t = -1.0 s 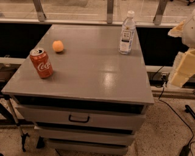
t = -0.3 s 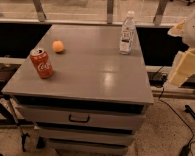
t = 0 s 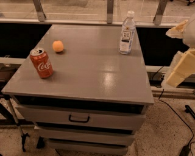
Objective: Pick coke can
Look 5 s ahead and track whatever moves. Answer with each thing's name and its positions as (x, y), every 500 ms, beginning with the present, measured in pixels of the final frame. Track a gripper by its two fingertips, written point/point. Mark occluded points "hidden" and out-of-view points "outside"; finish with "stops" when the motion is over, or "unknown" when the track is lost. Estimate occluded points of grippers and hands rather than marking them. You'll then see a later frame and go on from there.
robot gripper: (164, 86)/(166, 34) (153, 92)/(162, 41) (129, 95)/(145, 48) (116, 92)/(136, 48) (104, 89)/(127, 47) (91, 85)/(117, 44) (78, 77)/(106, 37) (67, 75)/(95, 34) (54, 75)/(81, 36) (40, 76)/(67, 40) (33, 75)/(58, 44)

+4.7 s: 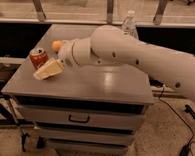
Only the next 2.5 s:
red Coke can: (42, 63) (42, 63) (42, 62) (42, 61) (42, 55) (42, 51)
robot gripper: (35, 76)/(62, 41) (32, 75)/(56, 45) (29, 74)/(50, 49) (29, 71)/(43, 52) (31, 63)/(39, 50) (31, 57)/(38, 46)

